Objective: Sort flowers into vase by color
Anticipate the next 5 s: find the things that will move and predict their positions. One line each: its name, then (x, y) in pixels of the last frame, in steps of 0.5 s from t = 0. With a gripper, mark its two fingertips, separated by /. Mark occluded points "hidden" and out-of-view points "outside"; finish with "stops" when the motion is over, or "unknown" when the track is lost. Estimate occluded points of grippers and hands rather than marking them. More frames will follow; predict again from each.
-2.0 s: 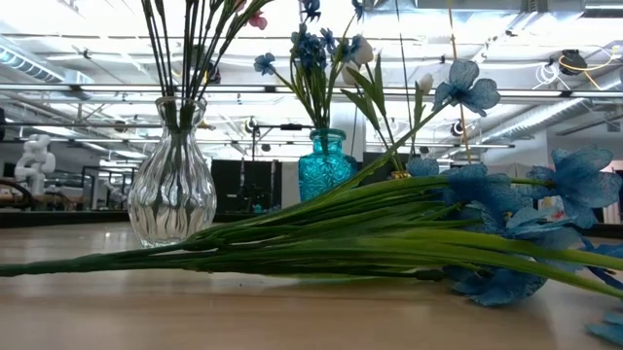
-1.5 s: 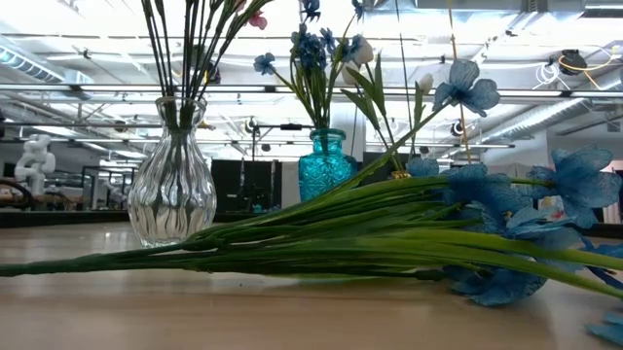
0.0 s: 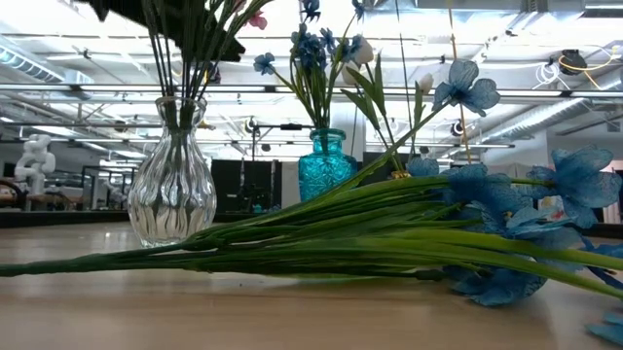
small blue flower bunch: (314, 78) (314, 78) (314, 78) (314, 78) (314, 78) (314, 78) (314, 78) (316, 76) (317, 76) (321, 73) (323, 65)
blue flower bunch with long leaves: hidden hidden hidden hidden hidden hidden hidden hidden (412, 4) (395, 10) (379, 17)
robot's left gripper: (240, 56)/(244, 48) (234, 103)/(236, 93) (231, 102)/(228, 85) (245, 113)/(242, 96) (269, 127)/(267, 111) (288, 110)/(283, 90) (293, 110)/(289, 89) (301, 103)/(296, 79) (311, 99)/(308, 77) (311, 84)/(310, 77) (310, 70)/(310, 69)

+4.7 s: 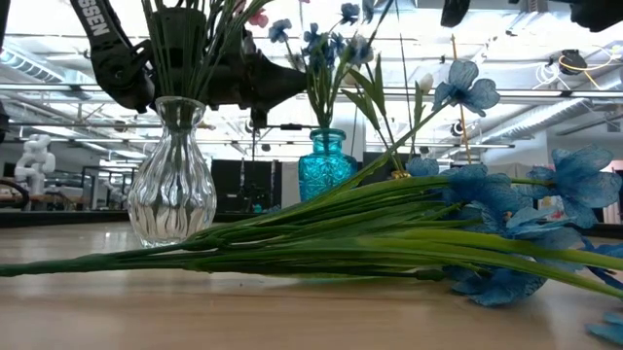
small blue flower bunch: (323, 70) (323, 62) (322, 58) (320, 57) (315, 58) (316, 64) stops
blue flower bunch with long leaves: (384, 14) (375, 19) (368, 27) (364, 35) (365, 35) (365, 37) (365, 56) (381, 51) (396, 41) (366, 55) (345, 64)
robot's left gripper: (311, 81)/(310, 77) (309, 66)/(309, 66) (308, 61)/(307, 61) (305, 63)/(305, 63) (301, 56)/(301, 55) (302, 62)/(301, 62) stops
robot's right gripper: outside outside outside (357, 10)/(357, 11) (353, 32)/(353, 33) (352, 35)/(352, 39) (351, 36)/(354, 49) (370, 15)/(373, 40) outside/(392, 28) (366, 25)/(369, 56) (393, 59)/(392, 85)

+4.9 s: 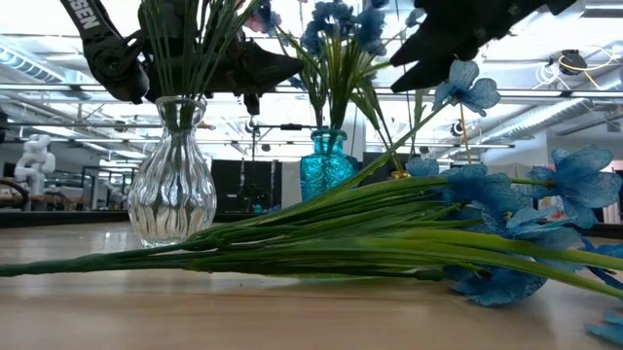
blue flower bunch with long leaves: (414, 231) (414, 231) (414, 231) (414, 231) (414, 231) (414, 231) (414, 231) (414, 231) (414, 231) (415, 233) (445, 209)
robot's left gripper: (302, 63)/(302, 62) (302, 69)/(302, 69) (302, 73)/(301, 68) (280, 124)/(274, 107) (213, 114)/(211, 98) (177, 107)/(176, 90) (178, 108)/(180, 96) (178, 109)/(180, 96) (175, 112)/(177, 100) (170, 118)/(172, 107) (170, 118)/(172, 107)
robot's right gripper: (390, 64)/(391, 89) (443, 10)/(432, 52) outside/(457, 45) outside/(464, 33) outside/(465, 30) outside/(470, 22) outside (322, 78)/(316, 115) (348, 239)/(331, 222) (377, 251)/(362, 240) (439, 250)/(436, 249)

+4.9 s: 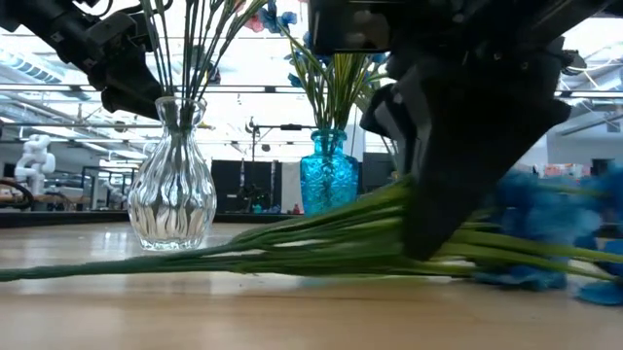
blue flower bunch with long leaves: (434, 236) (488, 98) (521, 15) hidden (492, 3) (465, 10) (422, 10) (396, 11) (390, 12) (389, 12) hidden
robot's left gripper: (170, 118)/(172, 107) (171, 108)/(174, 98) (180, 33)/(181, 19) outside outside outside outside outside outside outside (275, 3)/(274, 4)
robot's right gripper: (410, 252)/(405, 250) outside outside outside outside outside outside (366, 1)/(366, 2) outside outside outside

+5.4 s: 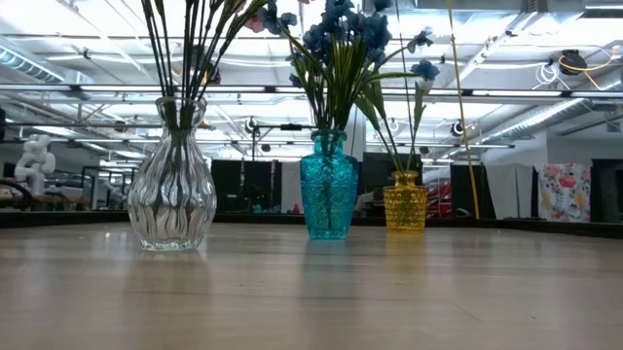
robot's left gripper: outside outside outside outside outside outside outside outside outside (246, 31)/(251, 22) (243, 85)/(248, 77)

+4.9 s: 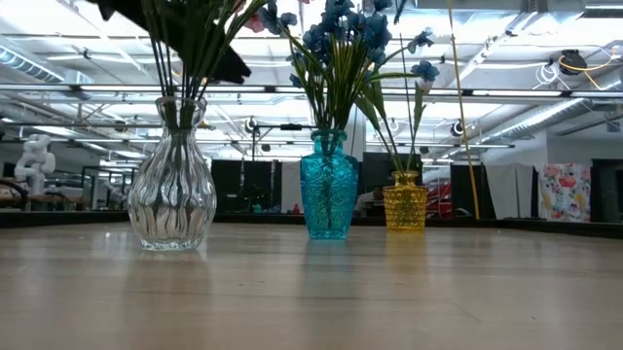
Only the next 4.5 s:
blue flower bunch with long leaves: (401, 8) (391, 14) (358, 19) (356, 22) (377, 17) (427, 19) (468, 29) (460, 27) (459, 27) (455, 25)
robot's left gripper: (243, 77)/(249, 70) (237, 121)/(240, 110) (228, 143)/(231, 129) (232, 137)/(234, 121) (232, 148)/(233, 134) (239, 154)/(238, 146) (255, 175)/(255, 169) (279, 175)/(282, 170) (298, 175)/(304, 171) (303, 179)/(306, 173)

